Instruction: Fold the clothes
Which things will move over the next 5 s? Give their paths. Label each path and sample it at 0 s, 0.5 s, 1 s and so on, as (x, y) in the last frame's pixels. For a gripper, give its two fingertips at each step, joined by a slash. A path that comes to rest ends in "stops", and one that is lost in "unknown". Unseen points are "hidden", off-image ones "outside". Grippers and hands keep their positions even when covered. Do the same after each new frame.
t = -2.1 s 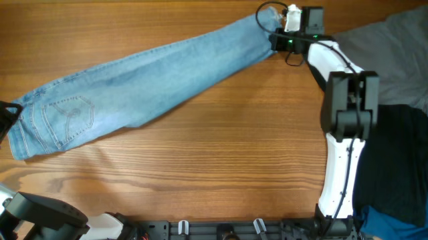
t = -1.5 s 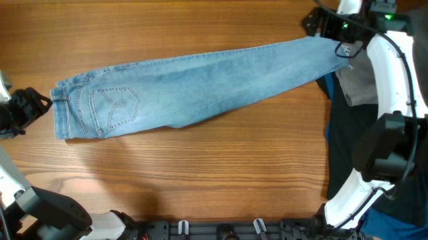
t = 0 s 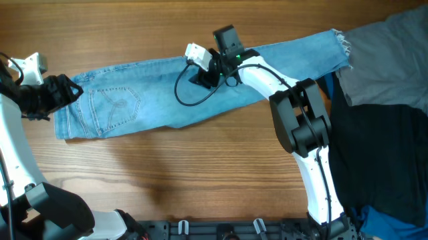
light blue jeans: (189, 89) (199, 92) (199, 92) (199, 92) (198, 86) (198, 81) (198, 86) (164, 97) (140, 105) stops
robot's left gripper: (62, 102)/(82, 91) (62, 102)/(83, 91) (62, 102)/(83, 91) (62, 102)/(83, 91) (62, 102)/(83, 91) (61, 102)/(83, 90) (69, 111)/(87, 101) (83, 125)/(83, 124) (37, 159)/(39, 152) (38, 159)/(41, 152) (44, 161)/(50, 142)
robot's right gripper: (191, 79)/(195, 64) (206, 75)/(209, 72) (196, 86)/(200, 75) (200, 80)/(202, 75) (202, 75)/(202, 74) (191, 41)/(191, 41) (214, 49)/(234, 36) (258, 64)/(286, 62) (263, 64)/(279, 66) (272, 59)/(273, 59) (282, 55)/(303, 59)

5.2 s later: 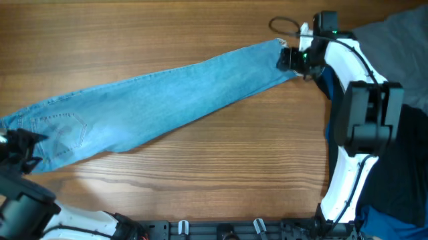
light blue jeans: (141, 109) (132, 111) (228, 75) (210, 81) (207, 81) (207, 81) (207, 81) (208, 81) (208, 80) (205, 79) (201, 82)
robot's left gripper: (45, 158)/(50, 139) (20, 130)/(32, 110) (50, 116)/(64, 99) (54, 121)/(68, 104) (54, 121)/(68, 104) (102, 99)/(120, 91) (82, 100)/(98, 89) stops
robot's right gripper: (278, 66)/(300, 69) (268, 69)/(268, 69) outside (173, 53)/(174, 53) (145, 101)/(155, 90) (245, 53)/(258, 54) (165, 110)/(183, 94) (162, 130)/(171, 111) (164, 106)/(165, 106) (148, 86)/(149, 86) (129, 103)/(142, 84)

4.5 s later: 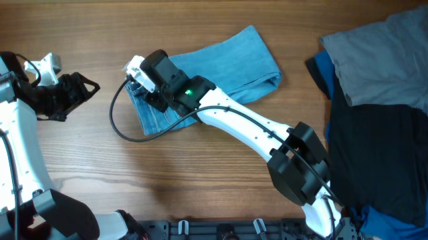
light blue jeans: (205, 79) (201, 82) (197, 87) (197, 87) (198, 88) (198, 88) (198, 88) (190, 91) (179, 74) (168, 91) (186, 104)
robot's left gripper: (82, 99)/(99, 87) (82, 99)/(99, 87) (125, 78)/(129, 76) (160, 109)/(164, 107) (113, 99)/(130, 84) (129, 116)/(145, 103) (116, 110)/(135, 97) (151, 108)/(152, 107) (119, 66)/(119, 66) (127, 103)/(128, 103) (78, 123)/(109, 106)
robot's right gripper: (148, 86)/(149, 86) (129, 103)/(142, 84) (247, 55)/(247, 55) (266, 75)/(267, 75) (244, 83)/(245, 83) (239, 80)/(245, 82) (243, 68)/(255, 69) (238, 68)/(250, 69) (241, 68)/(254, 67) (210, 62)/(217, 59) (236, 95)/(240, 96)

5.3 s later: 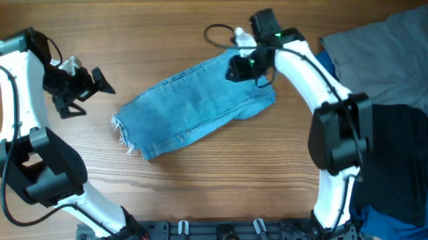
light blue jeans: (194, 105) (197, 105) (193, 113) (183, 113) (174, 113) (165, 113) (182, 107) (191, 103) (199, 102) (208, 104) (216, 102)
robot's left gripper: (88, 112)/(114, 93) (135, 138)/(152, 120) (150, 141)/(151, 140) (129, 113)/(131, 112) (128, 118)/(132, 117) (122, 111)/(125, 110) (149, 100)/(154, 99) (165, 101)/(195, 99) (167, 105)/(168, 104) (157, 138)/(177, 135) (170, 102)/(193, 97)
robot's right gripper: (225, 77)/(234, 76) (194, 107)/(198, 106) (190, 118)/(194, 117) (207, 103)/(211, 102) (162, 116)/(164, 115) (180, 98)/(182, 97) (206, 106)/(209, 106) (216, 103)/(226, 103) (204, 86)/(204, 86) (224, 108)/(230, 109) (236, 72)/(252, 72)

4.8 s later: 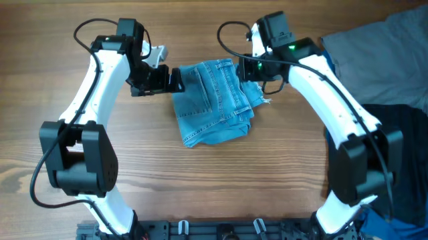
light blue jeans: (216, 102) (181, 88) (94, 52) (90, 53) stops
robot's left gripper: (156, 92)/(184, 89) (198, 106)/(199, 106) (87, 75)/(88, 73) (64, 96)/(80, 75) (60, 97)/(107, 101) (62, 115)/(112, 122) stops
robot's right gripper: (236, 72)/(251, 72) (236, 73)/(252, 72) (237, 73)/(252, 73) (237, 74)/(251, 74) (334, 122)/(381, 115) (344, 148)/(387, 150) (387, 145)/(423, 173) (316, 130)/(356, 132) (306, 127)/(340, 128) stops

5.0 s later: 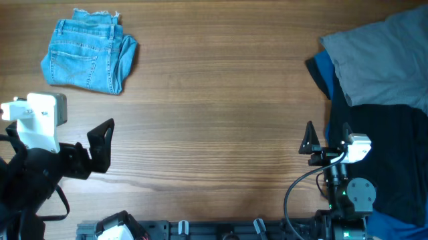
robot's left gripper: (61, 116)/(111, 122) (99, 71)/(144, 91) (111, 120)/(151, 131) (123, 125)/(158, 133) stops

